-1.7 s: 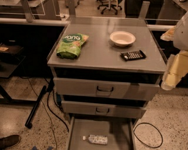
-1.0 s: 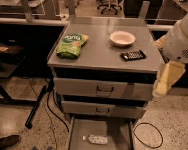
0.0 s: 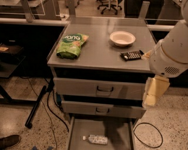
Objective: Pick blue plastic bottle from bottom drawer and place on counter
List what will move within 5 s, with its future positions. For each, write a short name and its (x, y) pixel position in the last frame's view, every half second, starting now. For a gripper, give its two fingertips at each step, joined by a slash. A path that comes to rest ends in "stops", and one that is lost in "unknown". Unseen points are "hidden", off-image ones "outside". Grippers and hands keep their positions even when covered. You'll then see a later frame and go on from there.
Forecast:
robot gripper: (147, 106)/(142, 57) (132, 124)/(128, 78) (123, 136)/(120, 91) (117, 143)/(115, 100) (112, 147)/(110, 108) (108, 149)/(106, 117) (106, 149)/(105, 122) (105, 149)/(105, 124) (105, 149)/(104, 126) (104, 149)/(104, 126) (104, 149)/(106, 126)

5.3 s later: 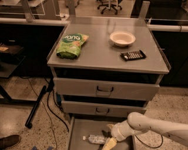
robot gripper: (105, 149)/(107, 125) (104, 149)/(106, 126) (103, 149)/(107, 127) (102, 149)/(107, 128) (101, 149)/(105, 129) (97, 149)/(102, 128) (94, 149)/(100, 126) (94, 149)/(101, 126) (95, 149)/(102, 126) (95, 148)/(102, 127) (95, 146)/(100, 130)

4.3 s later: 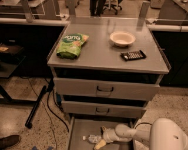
clear plastic water bottle: (96, 139) (96, 139) (96, 139) (96, 139) (96, 139) (97, 138) (101, 137) (106, 137) (108, 137) (117, 139) (120, 138)
robot gripper: (95, 149)/(102, 127) (95, 147)/(100, 129) (95, 145)/(98, 132) (95, 143)/(97, 134) (95, 143)/(97, 134) (96, 141)/(100, 132) (100, 140)/(104, 131) (104, 140)/(108, 131) (106, 140)/(110, 131) (115, 143)/(120, 133) (118, 142)/(123, 132)

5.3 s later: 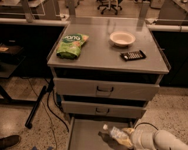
clear plastic water bottle: (119, 136) (121, 130) (122, 125) (122, 121) (125, 112) (128, 105) (127, 103) (132, 96) (137, 90) (142, 82) (146, 74)
robot gripper: (117, 140)/(122, 129) (120, 137)/(125, 125) (120, 132)/(126, 120) (120, 127)/(127, 116) (123, 119)/(131, 108) (125, 111)/(134, 102) (124, 110)/(134, 101) (128, 103)/(139, 94) (133, 97)/(145, 89) (137, 90)/(150, 81) (140, 83)/(155, 74)

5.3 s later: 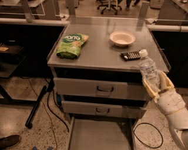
clear plastic water bottle: (150, 70) (149, 62) (148, 53) (147, 46) (147, 46) (148, 47) (148, 46) (153, 43) (161, 35) (162, 36) (164, 38)
robot gripper: (143, 79)/(159, 71) (142, 72)/(159, 64) (141, 63)/(158, 55) (140, 56)/(158, 48) (140, 56)/(157, 49) (140, 55)/(157, 49) (141, 54)/(158, 49) (145, 51)/(162, 46) (152, 43)/(170, 38) (153, 44)/(172, 39) (155, 45)/(174, 41)

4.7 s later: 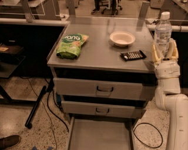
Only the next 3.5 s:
clear plastic water bottle: (163, 36) (165, 39) (165, 42) (163, 46) (161, 48) stops
robot gripper: (154, 44)/(172, 39) (156, 46)/(175, 42) (155, 49)/(174, 46) (152, 52)/(171, 50) (150, 53)/(169, 51) stops

